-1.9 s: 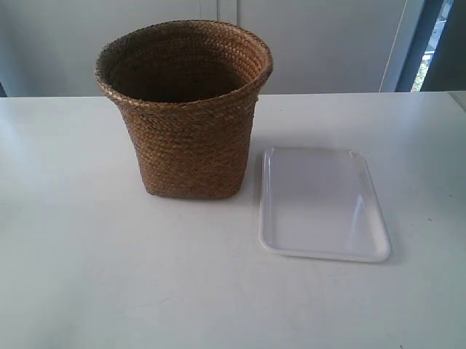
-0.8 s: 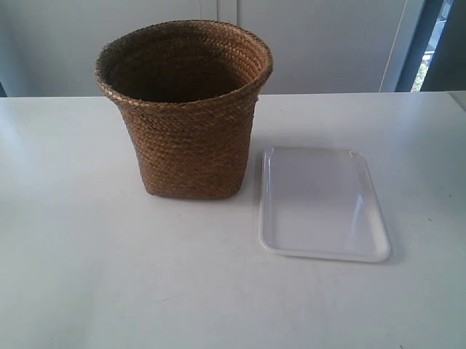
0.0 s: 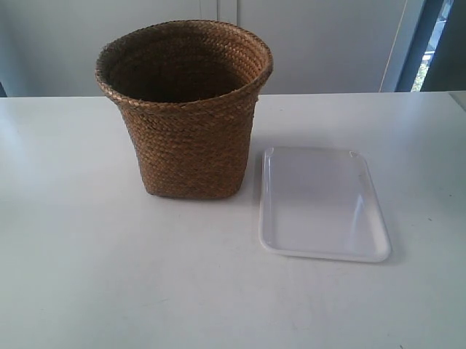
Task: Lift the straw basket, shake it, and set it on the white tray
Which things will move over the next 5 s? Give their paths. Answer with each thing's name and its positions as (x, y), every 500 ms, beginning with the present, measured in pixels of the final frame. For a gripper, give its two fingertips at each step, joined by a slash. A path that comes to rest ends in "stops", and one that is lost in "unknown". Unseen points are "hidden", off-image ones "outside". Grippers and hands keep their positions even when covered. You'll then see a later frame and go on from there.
robot's left gripper: outside outside outside (33, 27)/(36, 26) (53, 17)/(56, 16) (54, 2)/(57, 1) (54, 2)/(57, 1) outside (81, 36)/(95, 33) (86, 57)/(120, 48) (99, 66)/(132, 56)
robot's right gripper: outside outside outside (355, 14)/(355, 14) (325, 13)/(335, 15) (325, 12)/(334, 14) outside/(325, 3) outside (282, 21)/(317, 35) (270, 47)/(307, 63) (246, 45)/(286, 62)

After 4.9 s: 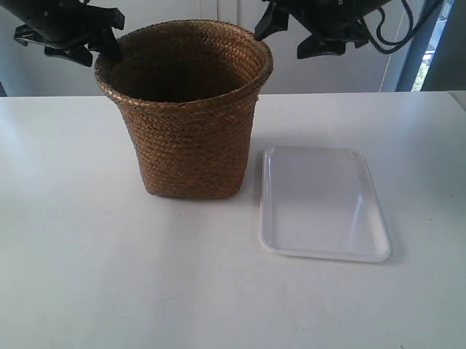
woven straw basket: (186, 104) (187, 104) (188, 104) (189, 104) (194, 102) (199, 100) (205, 112) (201, 130) (200, 141) (200, 122) (201, 97)
red cylinders: hidden hidden hidden hidden hidden hidden (218, 185) (212, 196) (207, 204) (213, 186) (222, 162)
robot's left gripper: (95, 61)/(128, 50) (105, 76)/(137, 66) (110, 76)/(135, 68) (127, 71)/(135, 68) (130, 43)/(139, 39) (119, 43)/(129, 40) (124, 80)/(134, 77) (108, 96)/(119, 94) (114, 104)/(125, 103) (122, 111)/(133, 110) (117, 102)/(127, 100)
robot's right gripper: (255, 38)/(294, 56) (235, 64)/(275, 79) (245, 69)/(267, 79) (256, 81)/(262, 83) (271, 46)/(278, 48) (281, 53)/(289, 54) (302, 92)/(311, 93) (310, 129)/(318, 129) (305, 142)/(313, 142) (294, 141)/(302, 141) (296, 131)/(304, 131)

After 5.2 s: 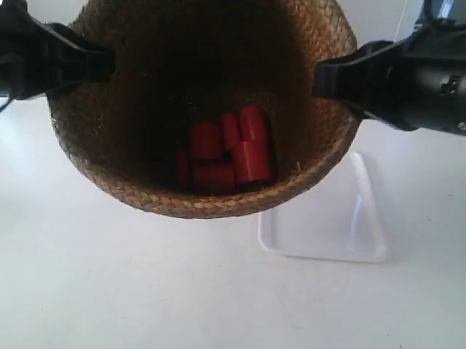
woven straw basket: (202, 87) (200, 100) (199, 116) (197, 142) (187, 145) (177, 97) (178, 161) (162, 111) (168, 145) (170, 138) (203, 111)
red cylinders: (225, 152) (220, 164) (215, 179) (210, 208) (203, 210) (212, 157) (202, 223) (197, 180) (191, 214) (199, 204) (218, 186)
robot's left gripper: (104, 56)/(115, 55) (101, 57)/(112, 55) (104, 41)/(115, 39) (119, 99)/(130, 98) (114, 114)/(125, 114) (89, 53)/(101, 52) (101, 125)/(112, 123) (64, 71)/(75, 68) (78, 111)/(89, 109) (78, 97)/(88, 95) (114, 79)/(124, 75)
robot's right gripper: (313, 81)/(323, 81) (311, 72)/(321, 72) (307, 47)/(317, 47) (283, 124)/(292, 122) (268, 132)/(277, 130) (275, 66)/(285, 65) (268, 143)/(277, 141) (271, 98)/(281, 96) (269, 136)/(278, 135) (270, 132)/(279, 130) (293, 100)/(303, 99)

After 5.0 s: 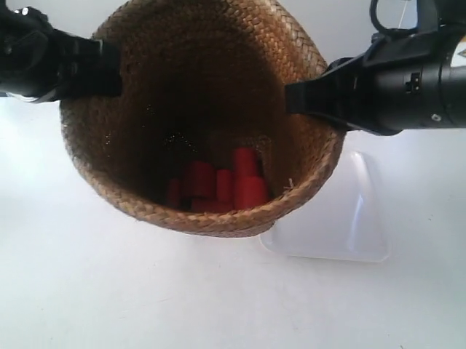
woven straw basket: (203, 111) (272, 102) (319, 103) (328, 108) (329, 113) (331, 117) (333, 119) (335, 120) (337, 122) stops
red cylinders: (218, 186) (269, 175) (308, 171) hidden hidden hidden hidden hidden hidden hidden hidden
robot's left gripper: (114, 79)/(124, 75) (199, 74)/(209, 69) (249, 80)/(258, 74) (266, 80)/(276, 75) (267, 92)/(276, 88) (267, 91)/(276, 87) (269, 91)/(278, 87) (263, 92)/(290, 81) (260, 86)/(300, 70) (253, 22)/outside outside
robot's right gripper: (293, 100)/(303, 99) (349, 71)/(358, 70) (382, 66)/(391, 65) (392, 77)/(401, 76) (388, 91)/(396, 90) (394, 89)/(403, 88) (395, 92)/(404, 91) (389, 97)/(419, 92) (373, 88)/(426, 77) (388, 43)/(450, 29) outside

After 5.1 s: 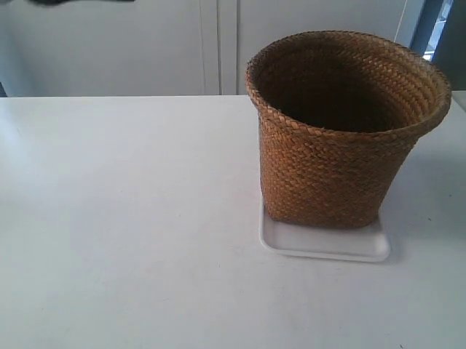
robot's left gripper: outside (18, 210)/(20, 212) (17, 221)/(19, 222) outside outside outside stops

